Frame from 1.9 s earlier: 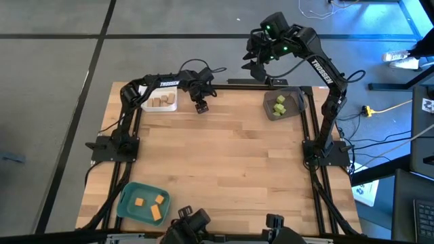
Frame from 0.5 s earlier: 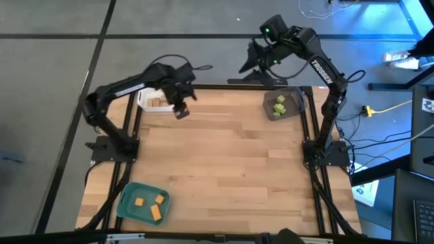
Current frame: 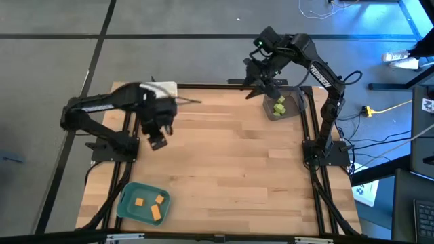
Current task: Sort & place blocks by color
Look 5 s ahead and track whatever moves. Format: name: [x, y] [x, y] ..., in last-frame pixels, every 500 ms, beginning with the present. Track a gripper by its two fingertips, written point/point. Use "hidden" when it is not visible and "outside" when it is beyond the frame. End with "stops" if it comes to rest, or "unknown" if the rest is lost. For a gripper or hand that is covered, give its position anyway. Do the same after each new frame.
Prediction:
robot's left gripper: [159, 139]/[161, 143] [130, 182]/[132, 186] [141, 202]/[144, 206] [142, 197]/[145, 203] [156, 162]/[156, 162] [161, 125]/[161, 125] [153, 109]/[153, 109] [149, 107]/[149, 107] [136, 100]/[136, 100] [117, 97]/[117, 97] [115, 99]/[115, 99]
robot's right gripper: [246, 99]/[241, 92] [244, 119]/[237, 112] [245, 125]/[237, 118] [245, 126]/[237, 119] [243, 129]/[236, 122] [234, 120]/[230, 113] [239, 111]/[239, 111] [264, 91]/[264, 91] [287, 98]/[287, 98] [290, 104]/[290, 104] [280, 100]/[280, 100]

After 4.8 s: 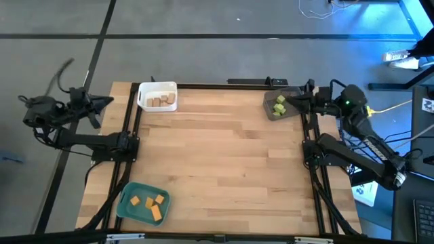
robot's left gripper: [115, 98]/[115, 98] [115, 99]/[115, 99] [116, 100]/[116, 100] [116, 100]/[116, 100] [116, 101]/[116, 101] [119, 102]/[119, 102] [137, 109]/[137, 109] [151, 114]/[151, 114] [167, 127]/[167, 127] [173, 135]/[173, 135] [173, 136]/[173, 136]
robot's right gripper: [285, 99]/[285, 99] [278, 103]/[278, 103] [282, 107]/[282, 107] [297, 114]/[297, 114] [289, 105]/[289, 105] [284, 104]/[284, 104] [283, 105]/[283, 105] [283, 106]/[283, 106] [278, 115]/[278, 115] [276, 126]/[276, 126] [277, 133]/[277, 133]

